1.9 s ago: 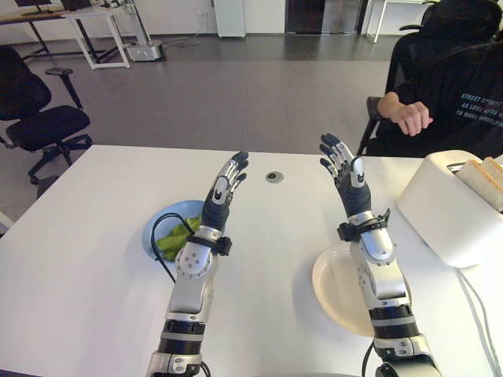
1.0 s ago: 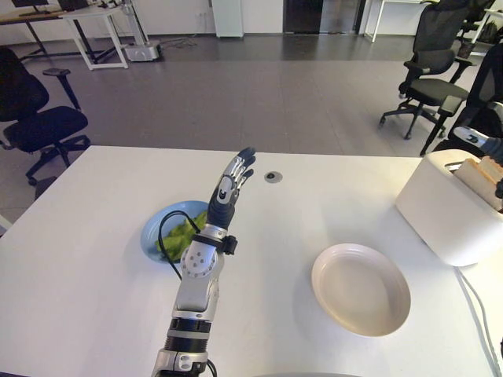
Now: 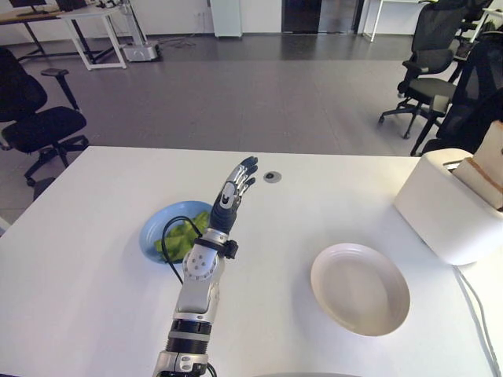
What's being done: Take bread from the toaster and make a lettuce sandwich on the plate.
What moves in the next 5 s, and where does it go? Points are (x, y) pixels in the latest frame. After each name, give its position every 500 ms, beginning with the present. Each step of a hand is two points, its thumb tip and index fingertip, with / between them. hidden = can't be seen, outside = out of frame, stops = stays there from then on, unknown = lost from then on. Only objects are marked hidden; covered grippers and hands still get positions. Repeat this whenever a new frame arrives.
white bread slice: (495, 152) (382, 249) (357, 276) (359, 287) stops
green lettuce leaf: (183, 237) (183, 237) (183, 237) (183, 237) (183, 237) (183, 237) (186, 230) (231, 211) (352, 256) (352, 281) (351, 296)
left robot hand: (229, 185)/(253, 159) (229, 187)/(253, 160) (232, 187)/(255, 162) (233, 188)/(256, 163) (212, 203)/(212, 175) (194, 224)/(179, 197) (191, 235)/(185, 217) (228, 211)/(231, 196) (347, 253)/(355, 236) (362, 282)/(368, 248) (367, 292)/(371, 247)
right robot hand: outside (354, 248)/(332, 228) (352, 255)/(334, 237) (360, 241)/(338, 236) (379, 201)/(351, 195) (391, 175)/(359, 165) (391, 177)/(358, 165) (392, 178)/(366, 167) (396, 168)/(372, 159) stops

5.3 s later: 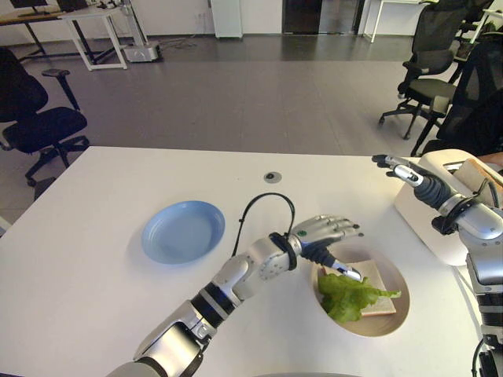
white bread slice: (359, 289) (359, 289) (359, 289) (359, 289) (359, 289) (360, 287) (357, 279) (347, 269) (337, 258) (331, 251) (328, 241)
white bread slice: (482, 186) (482, 186) (481, 186) (445, 173) (381, 201) (364, 274) (355, 273) (343, 261) (332, 249) (324, 241) (321, 227)
green lettuce leaf: (351, 296) (351, 296) (351, 296) (351, 296) (351, 296) (352, 296) (348, 291) (337, 278) (327, 264) (321, 256) (318, 241)
beige plate: (361, 290) (361, 290) (361, 290) (361, 290) (361, 290) (361, 288) (358, 281) (348, 270) (337, 259) (330, 252) (326, 238)
left robot hand: (361, 279)/(362, 235) (303, 173)/(305, 136) (296, 175)/(298, 141) (299, 179)/(300, 145) (302, 183)/(303, 149) (312, 201)/(322, 165) (325, 230)/(349, 190) (321, 237)/(348, 199) (318, 243)/(346, 208) (307, 292)/(321, 272) (294, 273)/(300, 263)
right robot hand: (395, 169)/(373, 159) (454, 153)/(476, 128) (476, 175)/(495, 164) (446, 160)/(452, 143) (385, 176)/(373, 157) (350, 246)/(331, 235) (340, 245)/(324, 237) (340, 222)/(324, 220) (340, 199)/(324, 204) (351, 282)/(339, 275) (352, 295)/(345, 285)

